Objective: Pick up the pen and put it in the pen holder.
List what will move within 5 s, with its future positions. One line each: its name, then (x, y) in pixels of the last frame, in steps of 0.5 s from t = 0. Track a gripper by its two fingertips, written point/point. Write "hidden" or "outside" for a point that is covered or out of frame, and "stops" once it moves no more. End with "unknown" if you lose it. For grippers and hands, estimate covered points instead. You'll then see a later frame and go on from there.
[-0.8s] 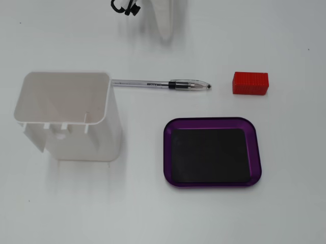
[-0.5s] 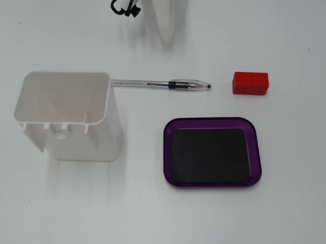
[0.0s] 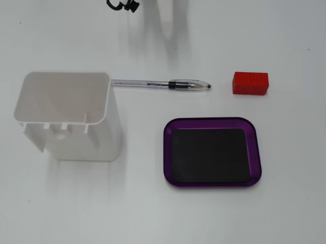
clear pen with black grip: (156, 84) (156, 84) (156, 84) (156, 84) (156, 80) (156, 64) (155, 43) hidden (79, 25) (77, 57) (79, 84)
white robot gripper: (168, 38)/(168, 36) (173, 55)/(172, 51) (173, 83)/(171, 65) (172, 102)/(171, 77) (171, 87)/(171, 77) (171, 69)/(171, 61) (171, 46)/(171, 39) outside (70, 28)/(95, 32) (67, 60)/(95, 55) outside

